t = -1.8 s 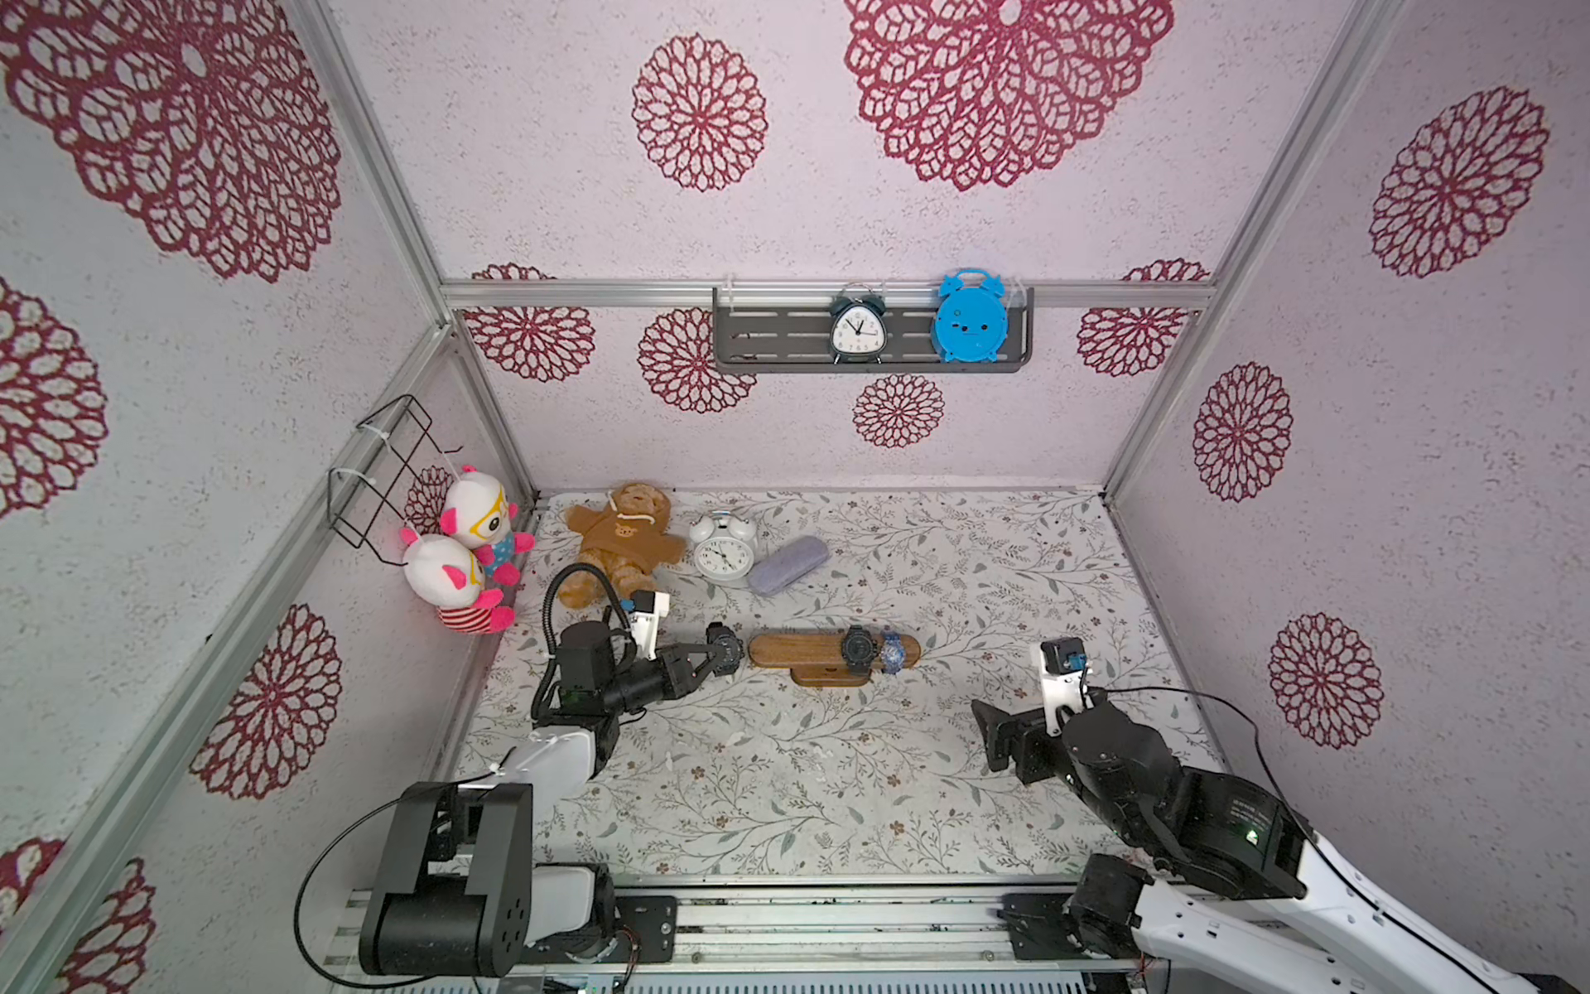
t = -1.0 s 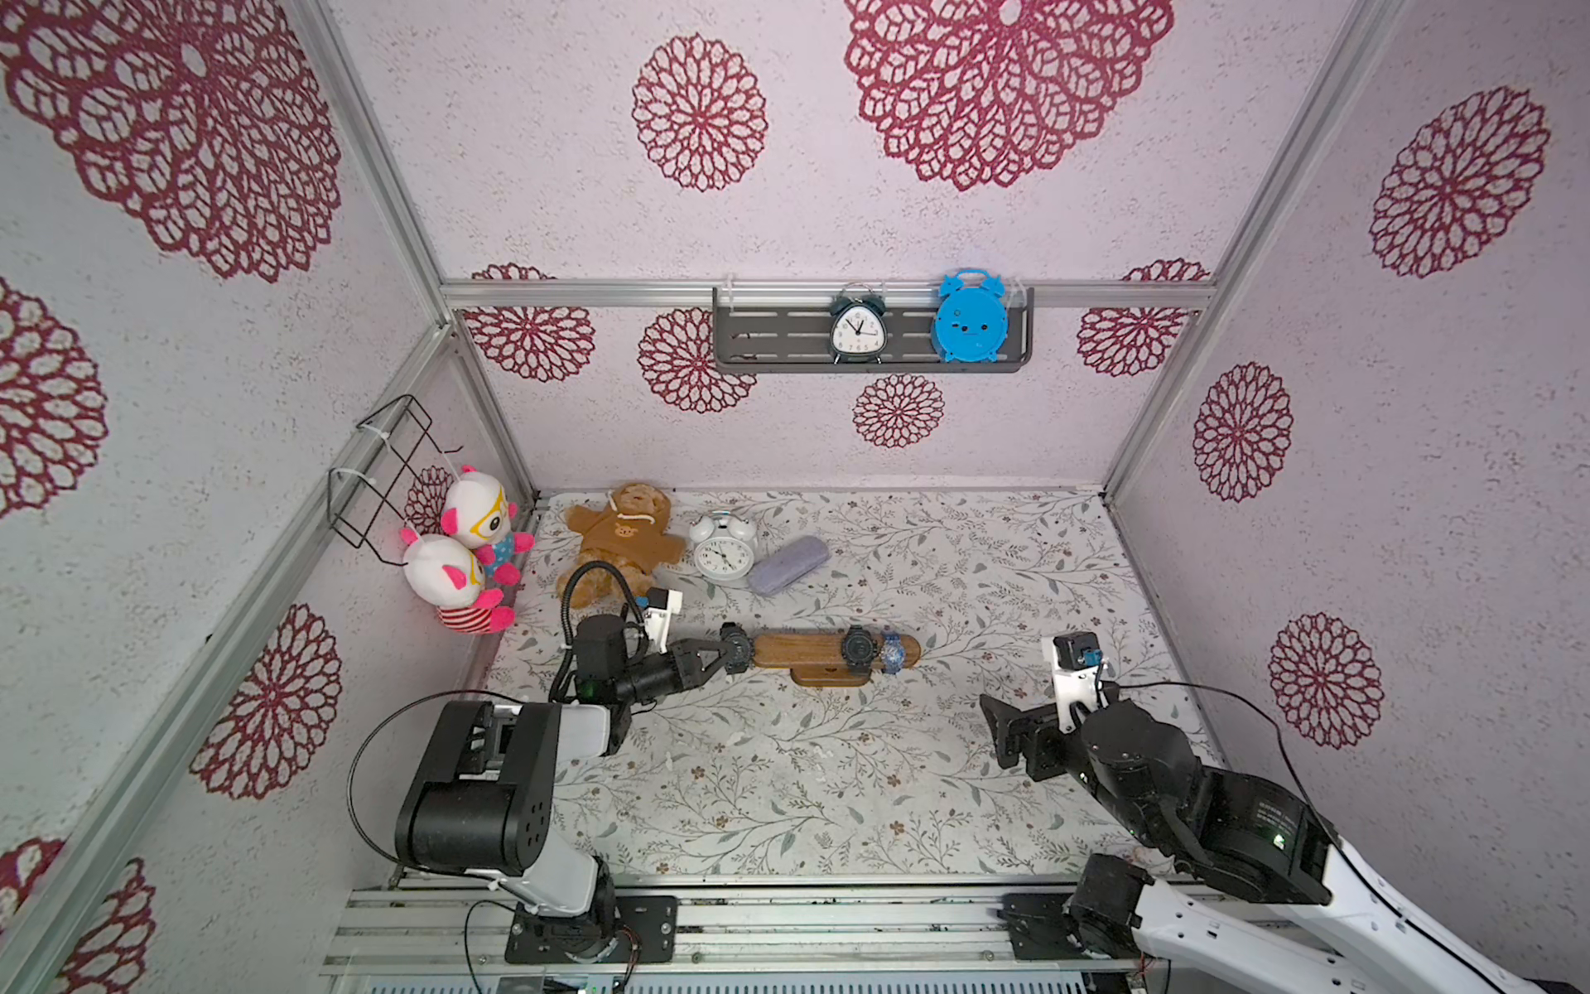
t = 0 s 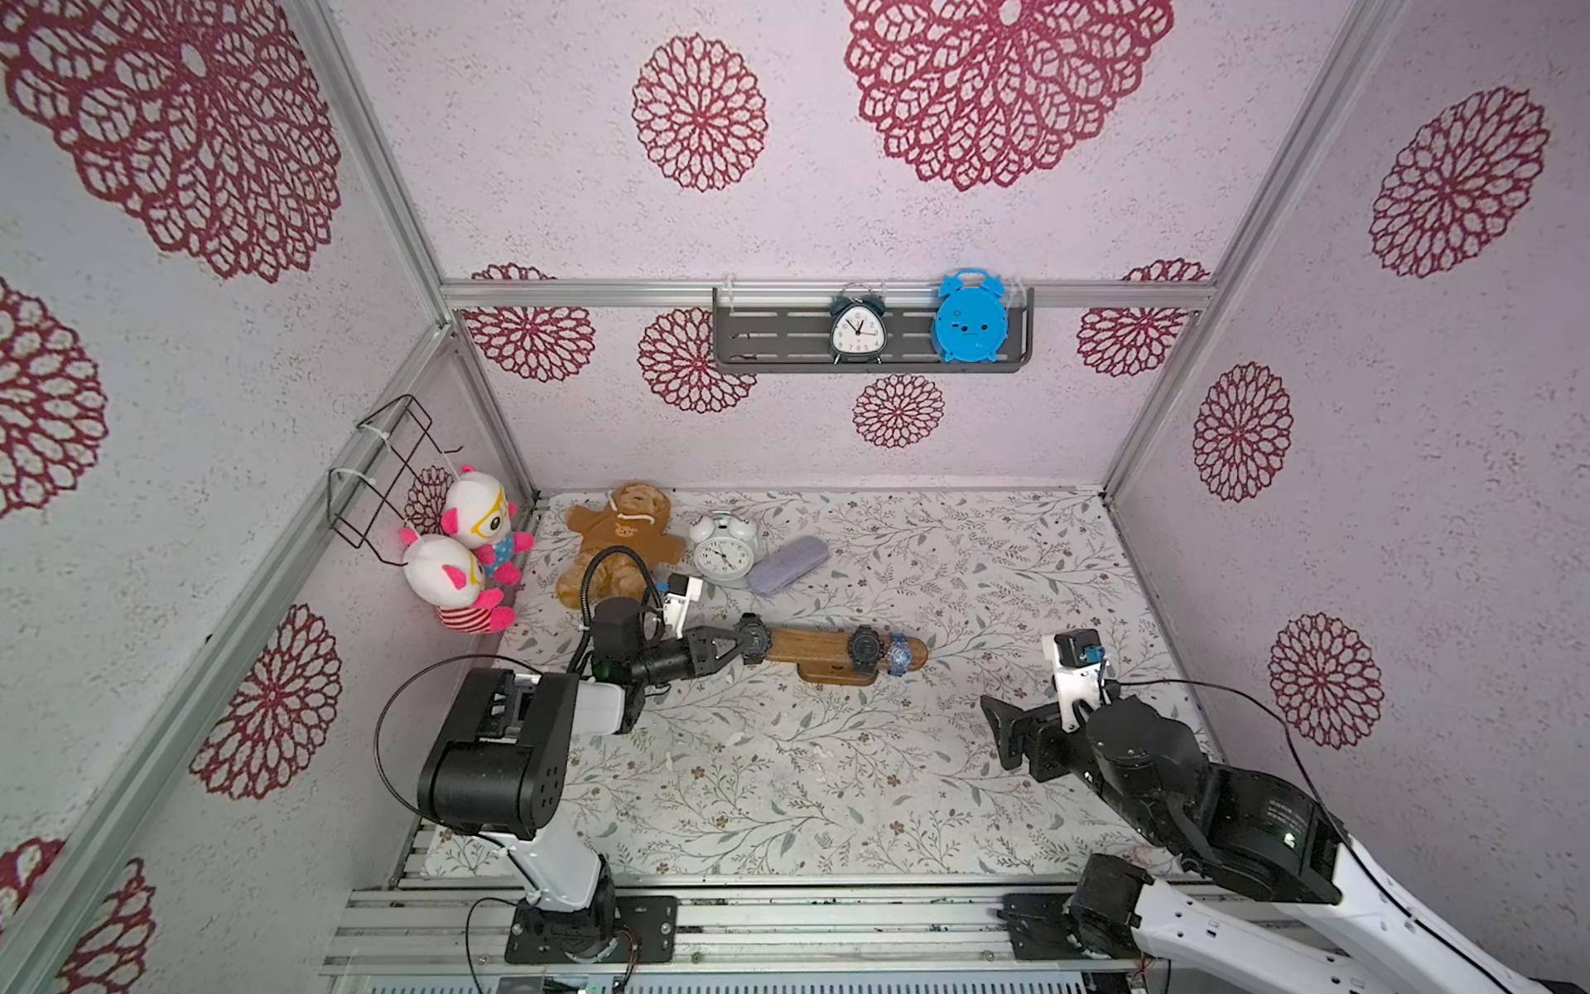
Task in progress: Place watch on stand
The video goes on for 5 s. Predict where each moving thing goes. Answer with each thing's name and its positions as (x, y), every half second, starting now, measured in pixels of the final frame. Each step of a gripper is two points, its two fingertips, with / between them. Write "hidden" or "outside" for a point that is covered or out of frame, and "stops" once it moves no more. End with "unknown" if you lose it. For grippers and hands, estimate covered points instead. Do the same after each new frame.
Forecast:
robot's right gripper: (978, 701)/(1046, 682) (950, 685)/(1009, 690) (946, 675)/(981, 697) (942, 645)/(980, 686) (939, 644)/(969, 694) (925, 641)/(948, 692) (919, 639)/(937, 688) (913, 637)/(924, 682) (908, 636)/(918, 673) (909, 631)/(918, 663) (907, 625)/(917, 656)

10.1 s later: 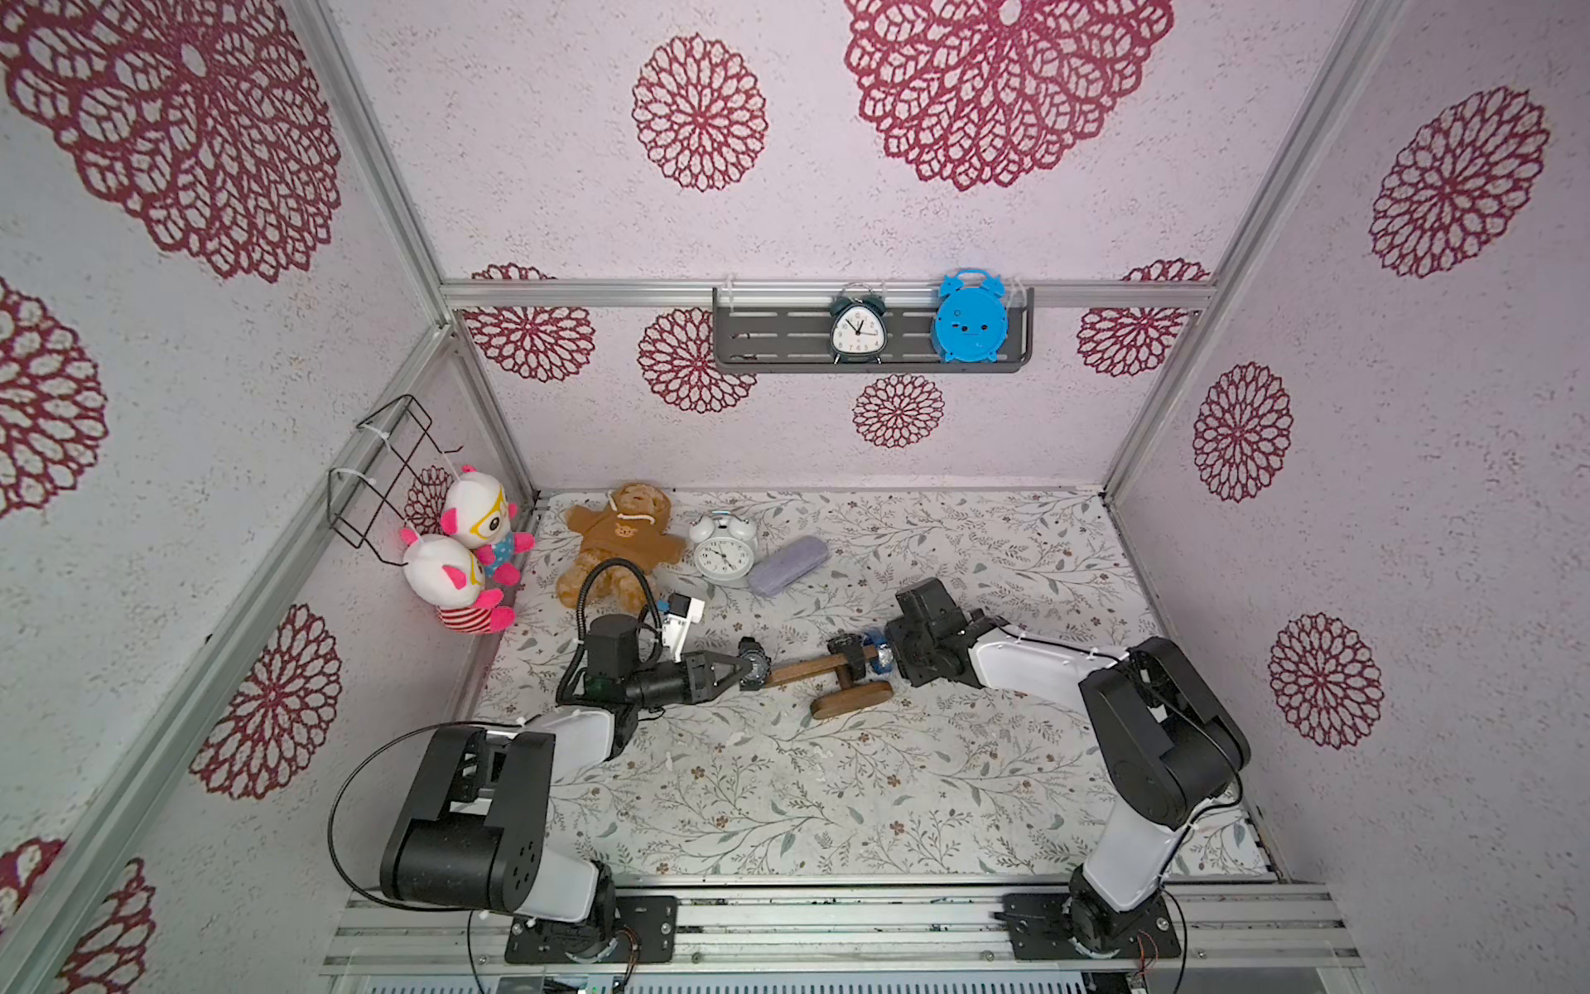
black wristwatch: (750, 663) (750, 663) (748, 661) (747, 660) (738, 651) (732, 651) (728, 647) (728, 652) (727, 670) (720, 690) (709, 680)
wooden watch stand: (845, 673) (855, 681) (860, 683) (846, 655) (834, 646) (827, 647) (817, 658) (812, 668) (809, 665) (802, 655) (793, 645)
black wristwatch: (850, 656) (860, 661) (867, 661) (856, 633) (839, 626) (832, 627) (825, 638) (825, 648) (819, 643) (807, 638) (798, 627)
blue wristwatch: (877, 651) (882, 654) (889, 654) (878, 626) (859, 619) (854, 617) (847, 628) (844, 641) (841, 638) (826, 630) (817, 620)
robot's left gripper: (745, 666)/(749, 665) (745, 666)/(749, 666) (743, 663)/(747, 663) (741, 664)/(746, 664) (733, 657)/(738, 658) (727, 657)/(732, 657) (722, 651)/(727, 651) (721, 655)/(726, 655) (724, 677)/(729, 678) (717, 695)/(722, 693) (708, 678)/(713, 676)
robot's right gripper: (894, 634)/(902, 653) (903, 639)/(905, 646) (914, 634)/(918, 645) (905, 613)/(907, 620) (890, 603)/(891, 609) (881, 605)/(883, 611) (873, 614)/(874, 621) (868, 629)/(871, 639) (866, 621)/(868, 629) (851, 606)/(852, 612) (845, 600)/(845, 607)

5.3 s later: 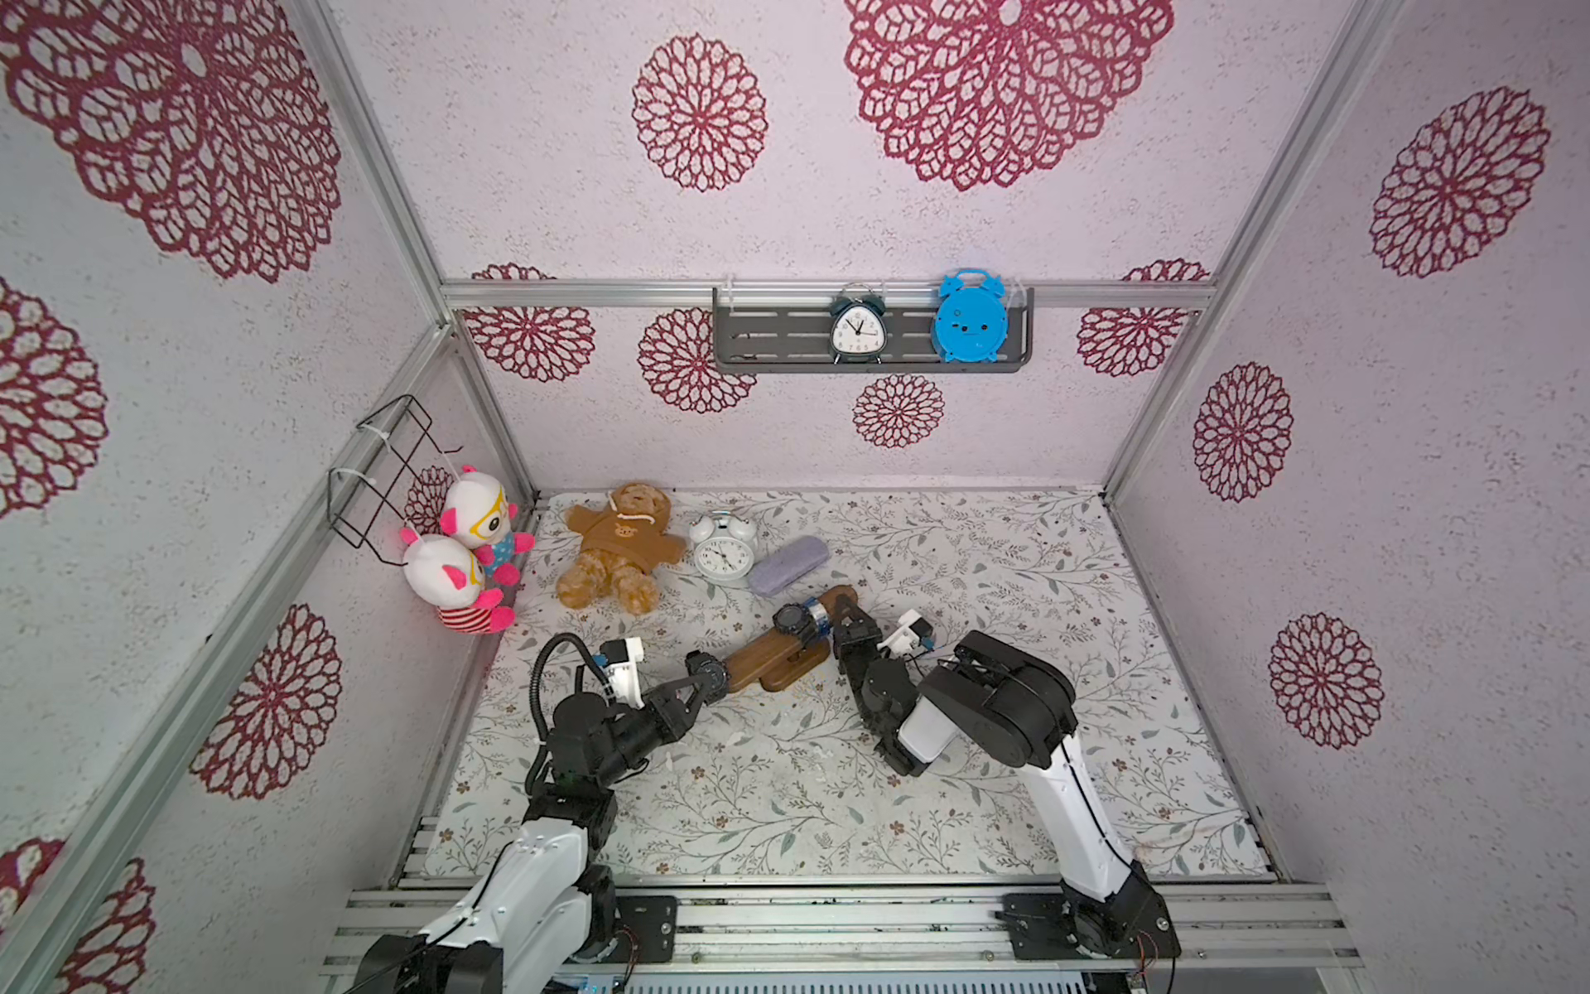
black wristwatch: (705, 676) (701, 678) (708, 673) (712, 665) (717, 657) (727, 654) (728, 647) (728, 653) stops
robot's left gripper: (704, 680)/(709, 678) (695, 681)/(699, 678) (704, 677)/(708, 674) (710, 668)/(714, 665) (715, 661)/(719, 658) (725, 655)/(730, 651) (726, 641)/(744, 627) (721, 645)/(740, 630) (717, 659)/(754, 644) (719, 654)/(758, 638) (710, 663)/(756, 648)

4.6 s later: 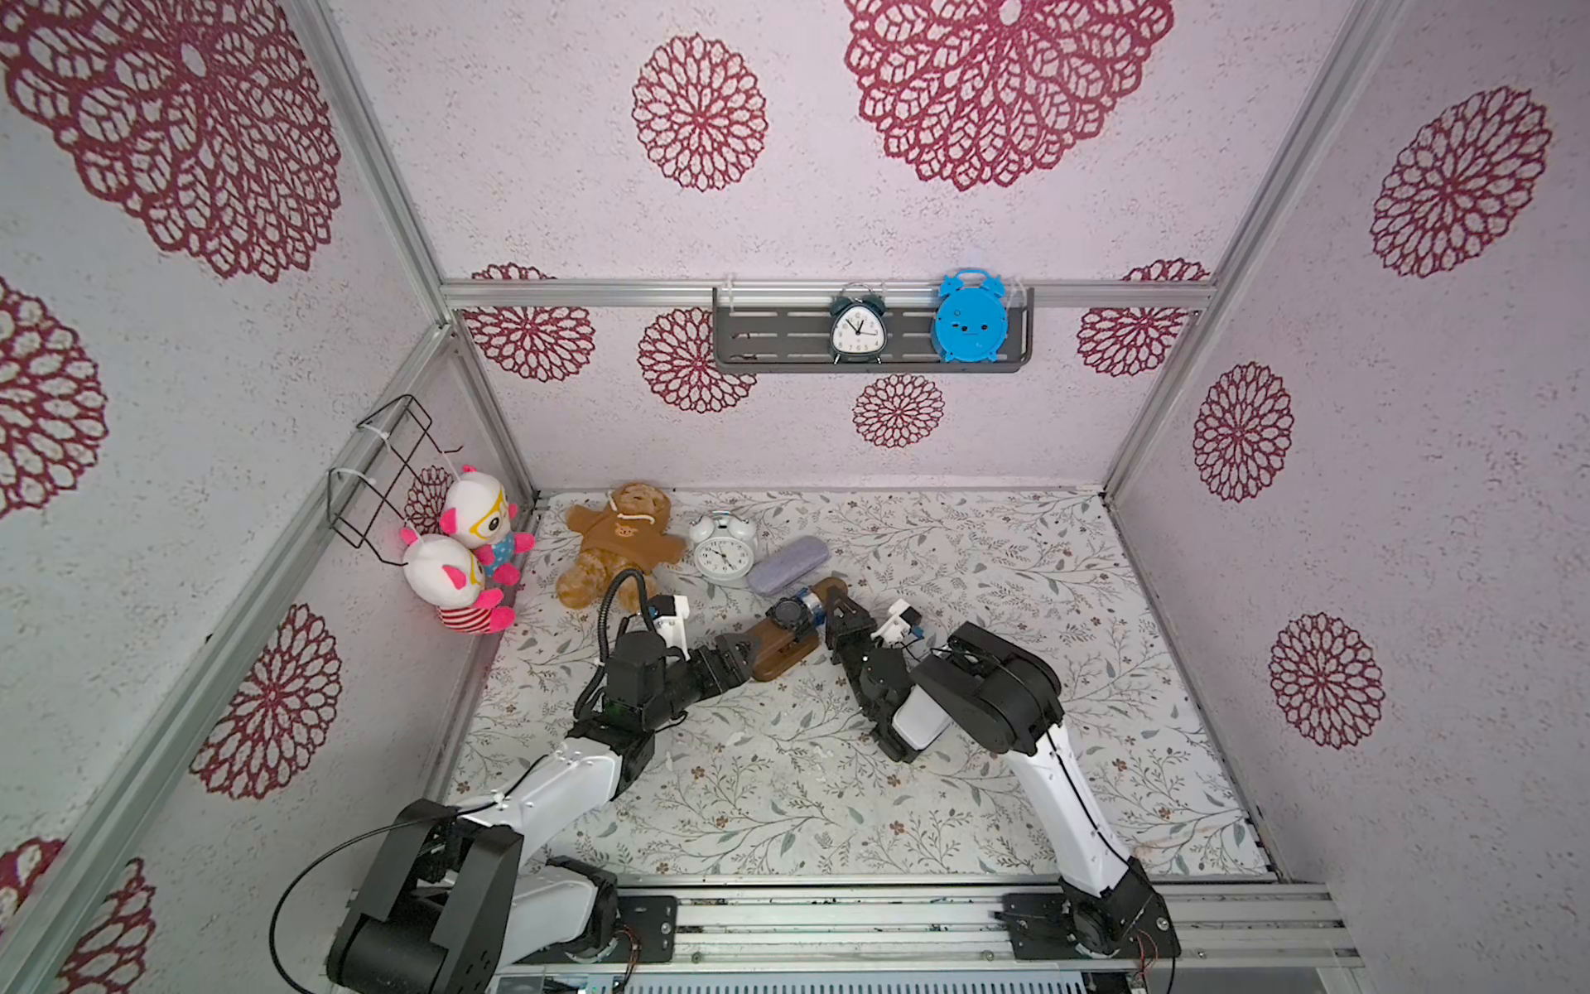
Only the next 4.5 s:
robot's left gripper: (719, 654)/(759, 638) (707, 667)/(754, 652) (707, 664)/(755, 649) (709, 665)/(758, 651) (696, 648)/(748, 638) (589, 609)/(652, 598) (545, 612)/(612, 601) (508, 650)/(574, 626) (512, 648)/(569, 622) (564, 618)/(623, 609)
robot's right gripper: (831, 589)/(830, 595) (832, 591)/(831, 597) (833, 597)/(833, 603) (835, 611)/(838, 625) (853, 617)/(858, 637) (909, 598)/(934, 624) (969, 589)/(1036, 590) (1044, 650)/(1111, 668) (1023, 635)/(1088, 642) (1018, 633)/(1083, 638)

